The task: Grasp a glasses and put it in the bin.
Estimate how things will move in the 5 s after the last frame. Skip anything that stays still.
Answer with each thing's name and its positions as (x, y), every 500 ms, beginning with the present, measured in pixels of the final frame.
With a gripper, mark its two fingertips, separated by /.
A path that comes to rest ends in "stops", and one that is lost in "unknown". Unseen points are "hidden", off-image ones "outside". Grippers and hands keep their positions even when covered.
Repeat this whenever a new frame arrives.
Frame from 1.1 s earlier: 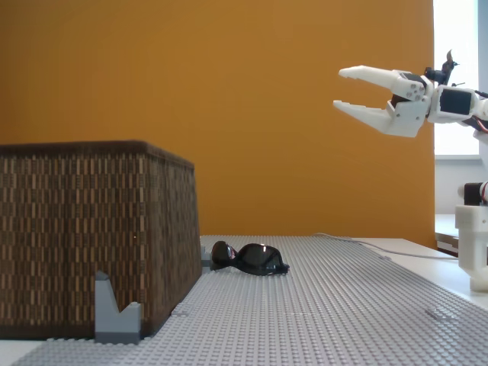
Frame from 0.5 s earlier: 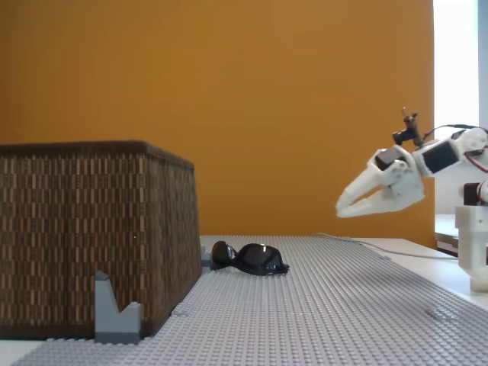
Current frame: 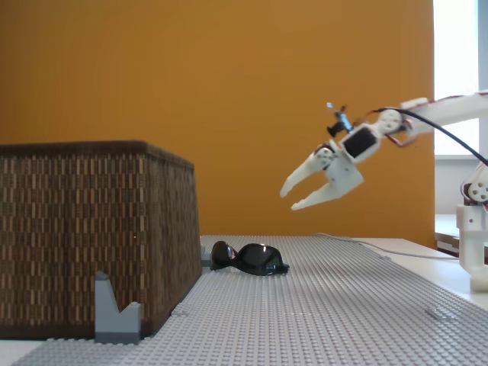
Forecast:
black sunglasses: (249, 259) (249, 259) (249, 259) (249, 259) (249, 259) (249, 253) (242, 203) (231, 125) hidden hidden hidden
gripper: (287, 208)/(280, 199) (271, 216)/(264, 206) (276, 250)/(271, 240) (267, 240)/(260, 230) (267, 255)/(263, 244) (272, 266)/(272, 266) (277, 220)/(277, 220) (256, 135)/(256, 135) (203, 119)/(203, 119) (190, 148)/(181, 121) (275, 137)/(264, 105)

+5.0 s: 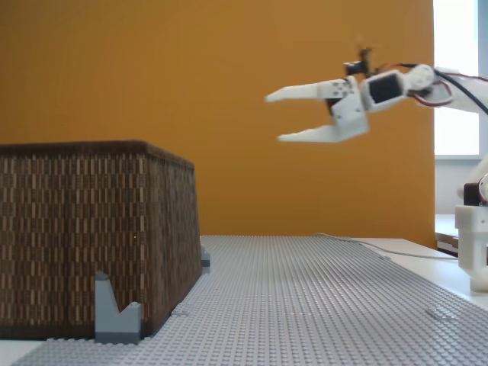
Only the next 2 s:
gripper: (275, 137)/(264, 105) (326, 142)/(321, 109) (338, 155)/(324, 95) (339, 150)/(339, 149) (345, 176)/(345, 176)

